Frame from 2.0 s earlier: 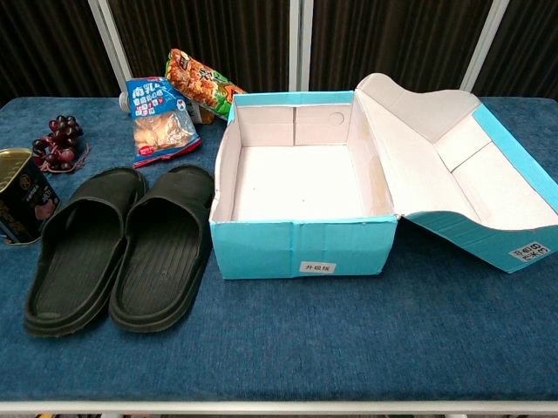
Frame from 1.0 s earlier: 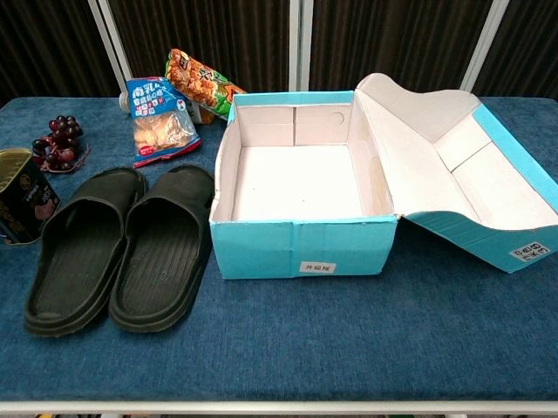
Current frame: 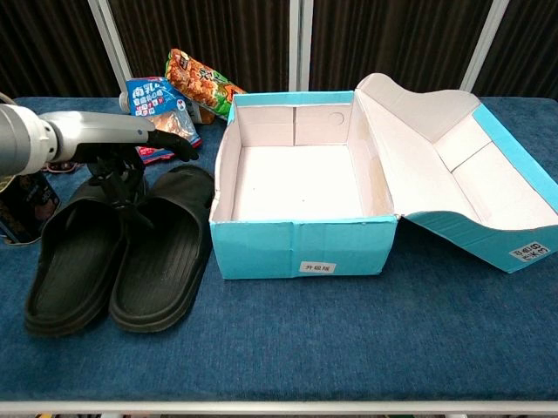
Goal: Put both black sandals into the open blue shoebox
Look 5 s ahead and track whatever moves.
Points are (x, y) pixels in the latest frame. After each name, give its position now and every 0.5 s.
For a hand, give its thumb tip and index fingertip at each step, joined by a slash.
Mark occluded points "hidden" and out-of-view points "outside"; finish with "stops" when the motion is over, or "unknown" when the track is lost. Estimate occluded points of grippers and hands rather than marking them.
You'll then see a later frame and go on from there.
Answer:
black sandal: (164, 248) (164, 253) (160, 255) (140, 243) (124, 135) (238, 81) (314, 110) (335, 145) (336, 165) (340, 165) (340, 168)
black sandal: (84, 252) (82, 253) (76, 255) (63, 261) stops
five-fingered robot hand: (153, 227)/(197, 158) (177, 240)/(212, 182) (180, 234)/(209, 187) (158, 193)/(184, 162) (125, 81)/(147, 50) (240, 35)/(247, 3) (304, 67)/(318, 31) (322, 108)/(334, 73) (326, 135)/(334, 102) (334, 138)/(329, 82) (297, 128)/(301, 42)

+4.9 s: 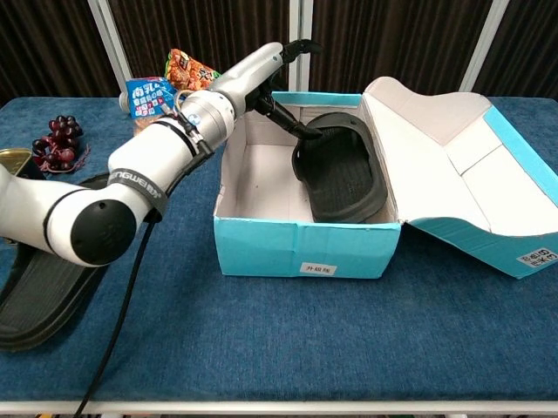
black sandal: (340, 168) (340, 168) (340, 168) (340, 168) (340, 168) (340, 168) (340, 168) (340, 169) (340, 175) (341, 179) (344, 180)
black sandal: (63, 261) (63, 261) (63, 261) (62, 265) (81, 213) (152, 79) (231, 79) (255, 118) (261, 149) (263, 170) (268, 171)
five-fingered robot hand: (322, 133)/(322, 50) (197, 105)/(217, 13) (67, 230)/(110, 164) (76, 224)/(111, 177) (83, 168)/(110, 130) (152, 32)/(161, 16) (215, 38)/(225, 3) (236, 85)/(250, 32) (247, 121)/(258, 73) (249, 147)/(260, 102) (250, 160)/(265, 91)

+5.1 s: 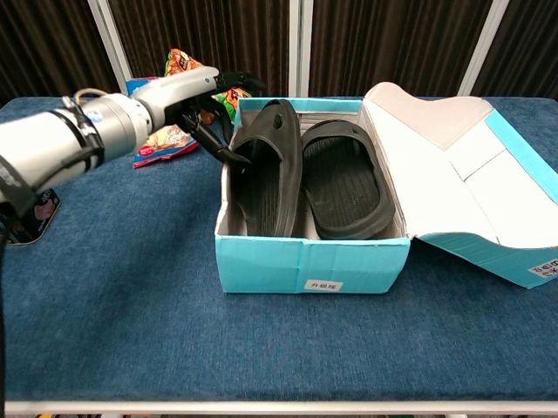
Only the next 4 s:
black sandal: (345, 180) (343, 180) (341, 179) (342, 179) (342, 179) (342, 182) (338, 189) stops
five-fingered robot hand: (250, 163)/(266, 88) (246, 147)/(283, 93) (261, 164)/(288, 127) (255, 151)/(284, 109) (280, 190)/(340, 142) (333, 238)/(388, 209) (323, 244)/(372, 206) (269, 141)/(327, 94) outside

